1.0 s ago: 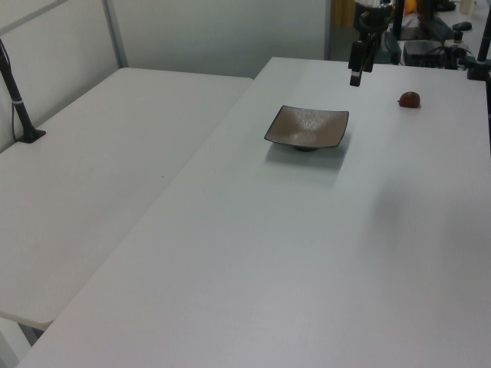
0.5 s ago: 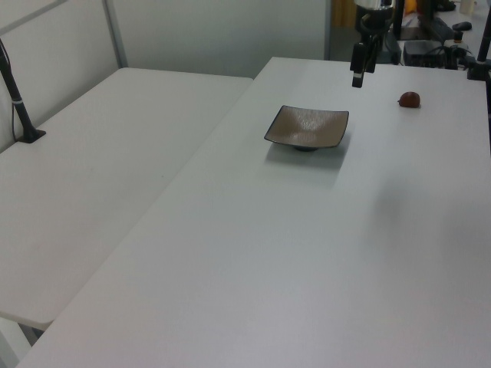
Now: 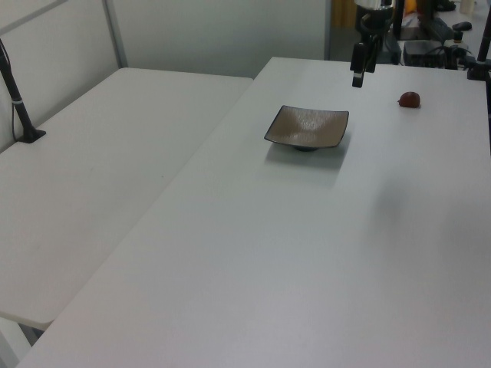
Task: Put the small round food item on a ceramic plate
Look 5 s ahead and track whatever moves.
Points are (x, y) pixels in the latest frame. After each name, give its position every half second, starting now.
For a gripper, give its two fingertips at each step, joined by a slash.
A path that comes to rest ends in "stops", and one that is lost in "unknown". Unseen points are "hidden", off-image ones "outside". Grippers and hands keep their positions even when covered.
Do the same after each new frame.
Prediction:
small round reddish-brown food item: (410, 100) (410, 100) (410, 100) (410, 100) (410, 100) (410, 100) (410, 100) (410, 100) (407, 98) (396, 85) (358, 82)
gripper: (368, 73)/(356, 86) (381, 64)/(370, 80) (404, 47)/(396, 62) (411, 38)/(403, 53) (404, 56)/(394, 72) (410, 76)/(400, 92) (414, 86)/(405, 103) (412, 98)/(408, 106) (409, 100)/(408, 102) (398, 83)/(397, 85) (360, 83)/(358, 85)

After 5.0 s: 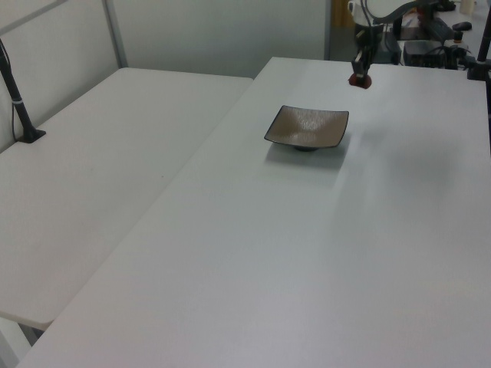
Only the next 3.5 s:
small round reddish-brown food item: (360, 81) (330, 110) (313, 121) (311, 125) stops
gripper: (362, 82)/(360, 84) (332, 111)/(328, 113) (316, 119)/(307, 124) (320, 111)/(302, 121) (343, 98)/(327, 111) (374, 81)/(364, 96) (385, 79)/(376, 95) (385, 82)/(375, 97)

